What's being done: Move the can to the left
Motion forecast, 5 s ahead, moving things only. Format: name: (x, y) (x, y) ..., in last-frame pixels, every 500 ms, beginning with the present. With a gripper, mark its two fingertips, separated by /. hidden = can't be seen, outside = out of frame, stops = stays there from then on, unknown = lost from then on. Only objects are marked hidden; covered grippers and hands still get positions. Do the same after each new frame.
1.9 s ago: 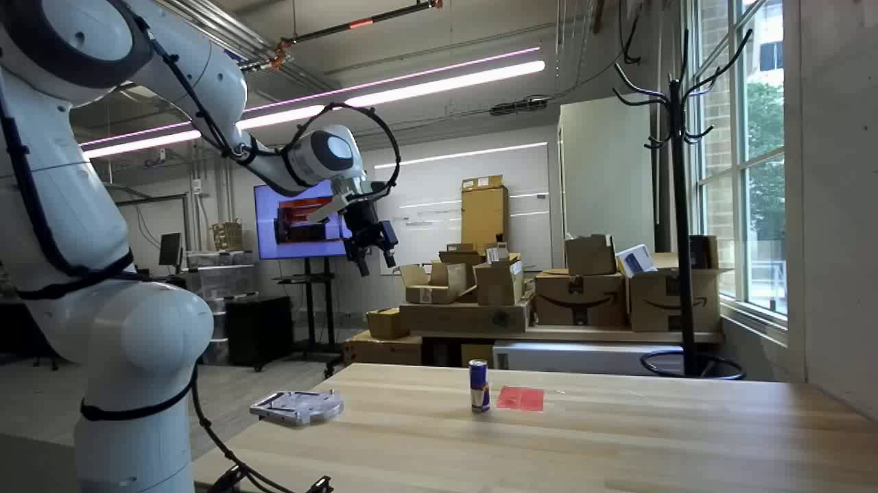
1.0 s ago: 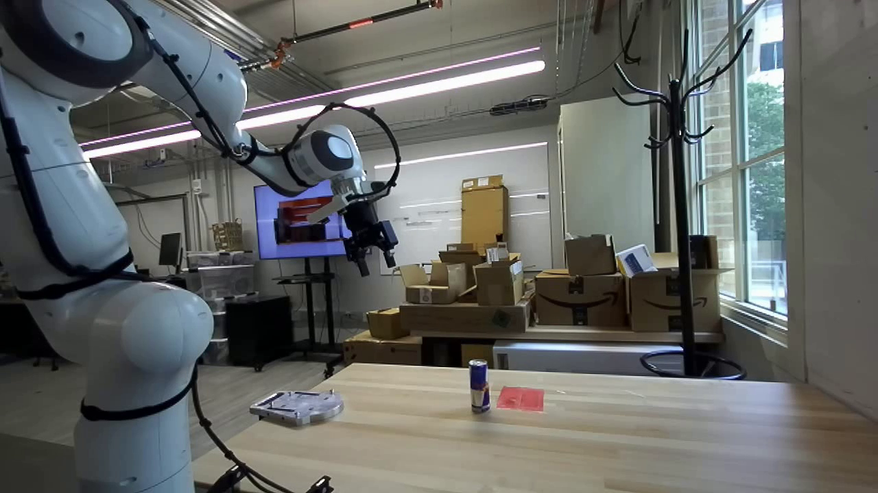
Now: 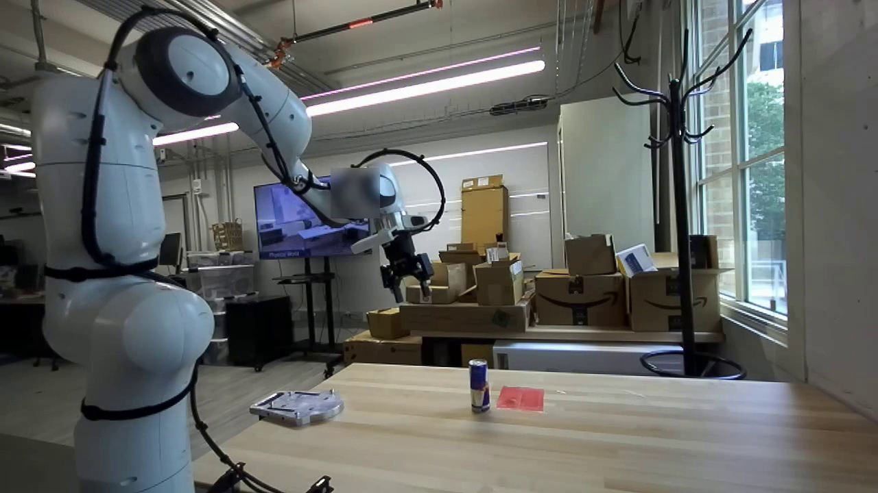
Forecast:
blue and silver Red Bull can: (479, 386) (479, 386) (479, 386) (479, 386) (479, 386) (479, 386) (479, 386) (479, 386) (479, 379) (479, 368) (467, 354)
gripper: (428, 296)/(401, 303) (454, 316)/(426, 317) (468, 329)/(440, 329) (475, 336)/(448, 337) (480, 347)/(453, 347) (485, 357)/(457, 356) (487, 363)/(459, 362) (489, 371)/(461, 369) (489, 379)/(465, 377) (487, 379)/(470, 378) (483, 344)/(466, 344)

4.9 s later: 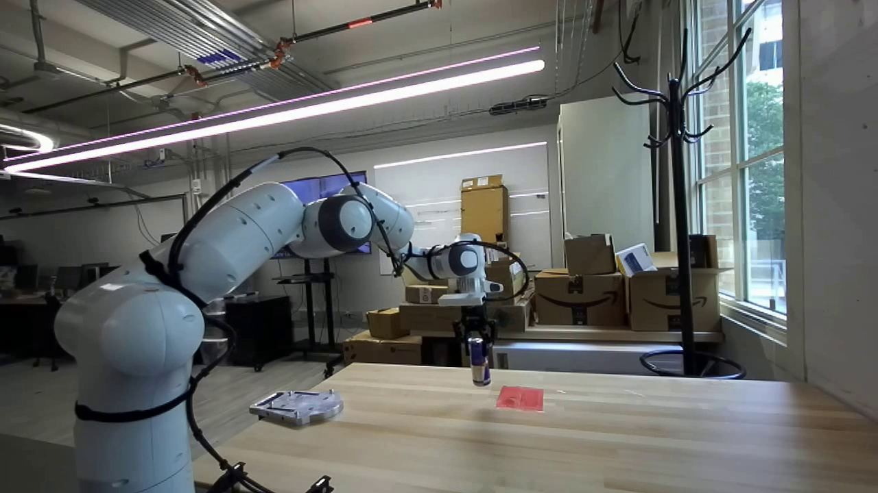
blue and silver Red Bull can: (479, 360) (436, 339) (396, 329) (367, 338) (347, 348) (333, 360) (319, 373) (303, 383) stops
gripper: (487, 358)/(470, 357) (451, 322)/(434, 323) (402, 322)/(386, 326) (376, 330)/(359, 335) (356, 340)/(339, 345) (342, 350)/(325, 356) (330, 365)/(312, 371) (311, 373)/(292, 381) (305, 373)/(275, 386) (308, 353)/(278, 365) (324, 327)/(295, 339)

